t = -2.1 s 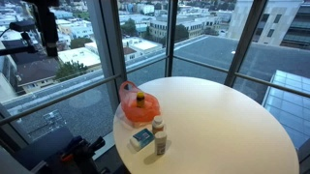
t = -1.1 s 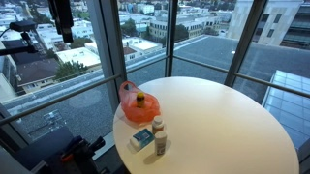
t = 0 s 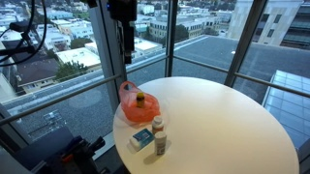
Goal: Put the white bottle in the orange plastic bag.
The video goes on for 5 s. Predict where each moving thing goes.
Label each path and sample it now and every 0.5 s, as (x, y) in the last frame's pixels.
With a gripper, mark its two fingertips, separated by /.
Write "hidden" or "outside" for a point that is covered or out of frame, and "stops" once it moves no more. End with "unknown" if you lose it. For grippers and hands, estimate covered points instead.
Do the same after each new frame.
white bottle: (160, 143) (160, 143) (160, 143) (160, 143) (160, 143) (160, 143) (160, 143) (160, 143) (160, 144) (160, 140) (155, 117)
gripper: (126, 63)/(123, 55) (137, 84)/(137, 73) (137, 85)/(137, 73) (150, 91)/(149, 78) (158, 110)/(157, 95) (161, 129)/(160, 112) (164, 141)/(161, 123) (163, 147)/(160, 129) (163, 147)/(161, 137) (163, 139)/(161, 132) (156, 113)/(155, 108)

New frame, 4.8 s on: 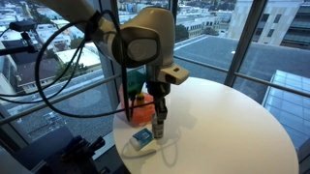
white bottle: (158, 126) (151, 104) (150, 102) (149, 102) (146, 97) (145, 91) (147, 91) (148, 92) (146, 93) (145, 97) (148, 99)
gripper: (160, 124)/(158, 118) (152, 100)/(151, 95) (153, 99)/(152, 94) (152, 98)/(151, 94) (149, 96)/(148, 92) (147, 86)/(144, 84) (149, 88)/(146, 85) (150, 89)/(147, 86) (147, 90)/(145, 87) (147, 95)/(144, 92) (150, 98)/(148, 95)

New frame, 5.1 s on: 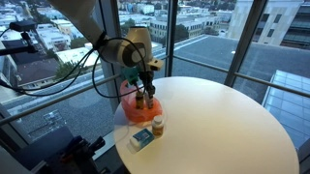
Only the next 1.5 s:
gripper: (151, 99)/(149, 95) (153, 99)/(148, 93) (153, 95)/(146, 86) (148, 88)/(141, 81)

